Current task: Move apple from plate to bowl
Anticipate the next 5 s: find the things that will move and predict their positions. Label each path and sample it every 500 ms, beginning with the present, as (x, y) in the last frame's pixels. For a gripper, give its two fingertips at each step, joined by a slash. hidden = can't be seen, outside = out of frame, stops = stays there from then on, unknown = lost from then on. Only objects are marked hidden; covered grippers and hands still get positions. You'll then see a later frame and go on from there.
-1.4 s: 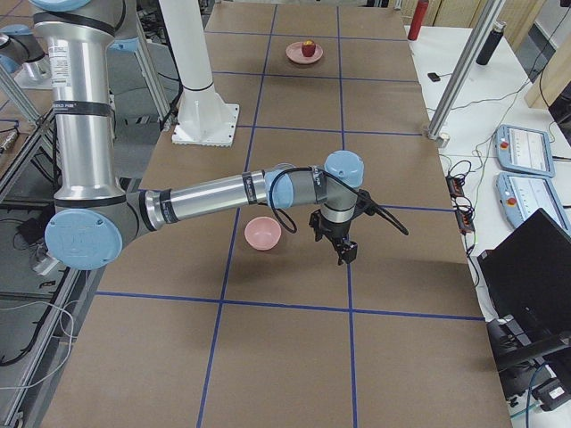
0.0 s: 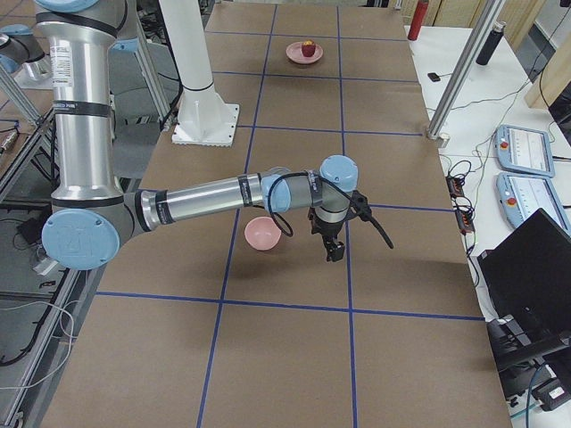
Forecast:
pink bowl: (262, 233) (262, 233) (262, 233) (262, 233) (262, 233) (263, 232) (284, 205) (318, 161) (342, 129) (344, 119) (344, 117)
robot's right gripper: (316, 235)/(331, 259) (302, 227)/(310, 252) (281, 228)/(286, 252) (272, 230)/(277, 254) (269, 238)/(272, 253) (269, 245)/(269, 247) (275, 229)/(276, 230) (324, 175)/(324, 176) (350, 132)/(351, 132) (348, 123)/(348, 124) (342, 129)/(342, 129)

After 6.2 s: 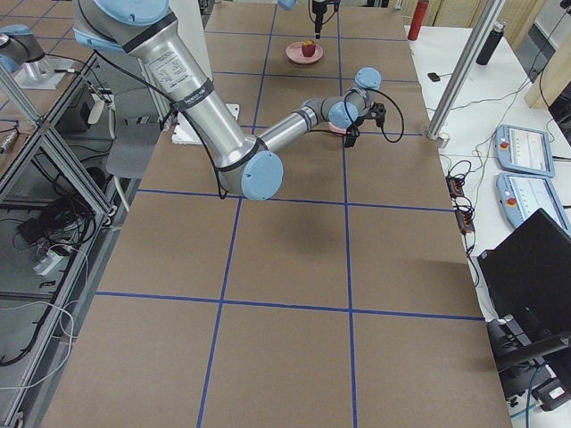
red and yellow apple: (309, 48) (309, 48) (309, 48) (309, 48) (311, 49) (316, 51) (322, 59) (331, 80) (340, 101) (342, 111) (341, 117)
robot's left gripper: (322, 23)/(319, 32) (317, 32)/(315, 41) (315, 34)/(313, 43) (314, 37)/(311, 46) (312, 39)/(310, 47) (312, 40)/(310, 47) (326, 47)/(328, 54) (335, 72)/(339, 81) (342, 95)/(346, 105) (343, 103)/(347, 113) (343, 108)/(347, 118)
robot's right gripper: (346, 128)/(346, 146) (345, 129)/(346, 148) (345, 131)/(346, 149) (344, 133)/(345, 152) (343, 135)/(344, 153) (346, 138)/(347, 156) (342, 174)/(346, 196) (320, 221)/(326, 246) (315, 228)/(322, 253) stops

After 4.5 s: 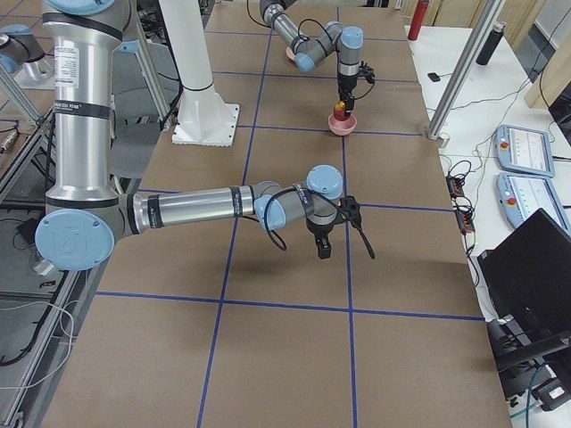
robot's left gripper: (343, 104)/(347, 114) (343, 108)/(346, 118) (341, 106)/(346, 118) (337, 74)/(340, 84) (327, 21)/(324, 30) outside/(323, 5) outside/(326, 3) stops
robot's right gripper: (314, 229)/(321, 254) (314, 230)/(321, 255) (314, 231)/(321, 256) (317, 231)/(323, 256) (322, 227)/(329, 252) (326, 229)/(333, 255) (322, 234)/(328, 261) (334, 230)/(341, 256) (342, 225)/(349, 251) stops

